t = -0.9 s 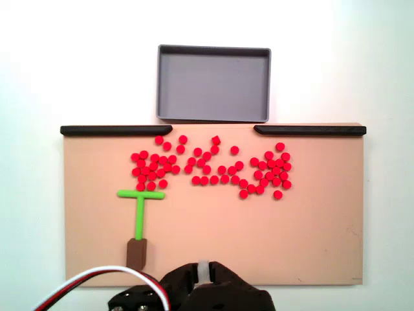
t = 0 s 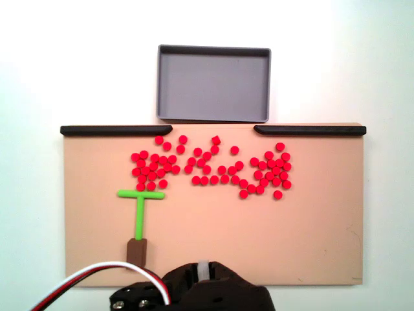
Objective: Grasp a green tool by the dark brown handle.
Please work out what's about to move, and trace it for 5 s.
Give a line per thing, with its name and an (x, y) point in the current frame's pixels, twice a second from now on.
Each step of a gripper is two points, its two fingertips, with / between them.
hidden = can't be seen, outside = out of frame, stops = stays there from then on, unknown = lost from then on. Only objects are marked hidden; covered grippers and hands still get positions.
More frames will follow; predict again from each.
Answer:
black robot gripper: (201, 262)/(206, 262) (198, 262)/(203, 262) (195, 262)/(201, 262) (181, 269)/(187, 269) (167, 276)/(172, 276) (144, 281)/(149, 281) (140, 270)/(145, 271) (118, 265)/(142, 264) (120, 260)/(147, 260) (122, 255)/(151, 256) (124, 254)/(150, 255)

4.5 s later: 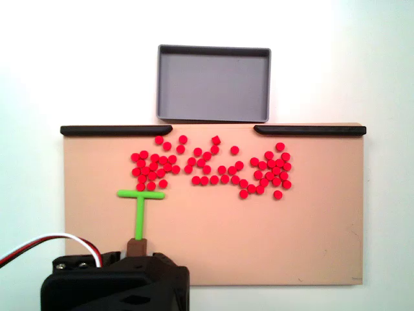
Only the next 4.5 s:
green T-shaped tool with brown handle: (138, 229) (139, 228) (140, 228) (138, 232) (154, 237) (193, 232) (214, 226) (216, 224) stops
black robot gripper: (122, 255)/(151, 256) (124, 254)/(150, 255) (127, 254)/(149, 254) (124, 258)/(146, 258) (142, 265)/(166, 264) (182, 260)/(207, 259) (203, 253)/(229, 252) (205, 250)/(231, 250) stops

